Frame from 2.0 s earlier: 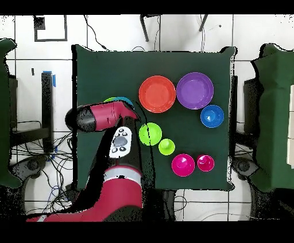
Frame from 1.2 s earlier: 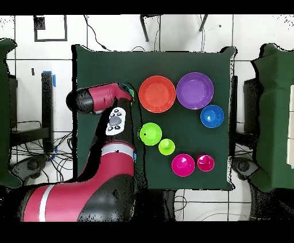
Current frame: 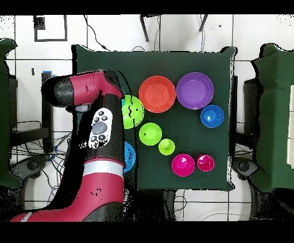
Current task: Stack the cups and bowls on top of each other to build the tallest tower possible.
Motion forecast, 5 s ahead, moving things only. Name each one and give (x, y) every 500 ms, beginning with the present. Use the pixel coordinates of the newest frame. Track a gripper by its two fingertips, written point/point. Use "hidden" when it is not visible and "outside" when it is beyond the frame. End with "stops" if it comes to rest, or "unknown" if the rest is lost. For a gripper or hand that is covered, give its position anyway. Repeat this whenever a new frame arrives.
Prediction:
small teal bowl: (111, 95) hidden hidden hidden hidden hidden hidden hidden (113, 83) stops
large green bowl: (127, 112) (127, 112) (122, 102) (119, 103) (123, 106) (127, 111) stops
gripper: (101, 98)/(101, 98) (105, 96)/(105, 96) (104, 91)/(104, 91) (97, 92)/(97, 92) (92, 90)/(92, 90) (87, 83)/(87, 83) (87, 78)/(87, 78) (94, 80)/(94, 80) (100, 83)/(102, 83) (98, 85)/(106, 85) (95, 89)/(104, 88)

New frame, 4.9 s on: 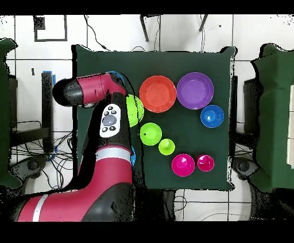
gripper: (96, 88)/(104, 88) (96, 95)/(105, 95) (101, 109)/(110, 109) (113, 119)/(122, 120) (130, 124)/(139, 126) (141, 116)/(150, 119) (158, 120)/(167, 124) (162, 124)/(171, 128) (153, 126)/(161, 129) (149, 125)/(158, 128) (149, 125)/(157, 128)

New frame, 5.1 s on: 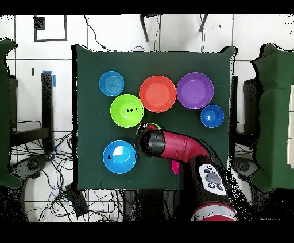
gripper: (148, 126)/(157, 129) (147, 130)/(155, 133) (146, 134)/(154, 136) (147, 133)/(156, 135) (149, 134)/(158, 136) (153, 138)/(161, 140) (157, 140)/(166, 142) (155, 140)/(164, 142) (157, 142)/(158, 143) (156, 142)/(156, 142) (156, 145)/(156, 145)

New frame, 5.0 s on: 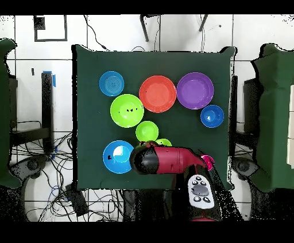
gripper: (156, 145)/(156, 145) (155, 142)/(155, 142) (149, 123)/(149, 123) (135, 103)/(135, 103) (121, 92)/(121, 92) (117, 81)/(117, 81) (116, 79)/(116, 79) (111, 75)/(111, 75) (106, 72)/(106, 72) stops

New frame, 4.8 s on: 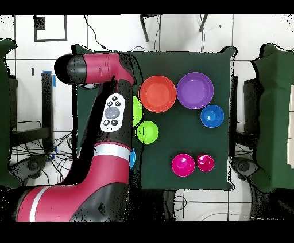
gripper: (107, 73)/(107, 73) (104, 74)/(104, 74) (102, 74)/(102, 74) (104, 77)/(104, 77) (103, 79)/(103, 79) (104, 81)/(104, 81) (107, 82)/(107, 82) (108, 82)/(108, 82) (109, 85)/(109, 85) (103, 84)/(111, 87) (96, 81)/(105, 85)

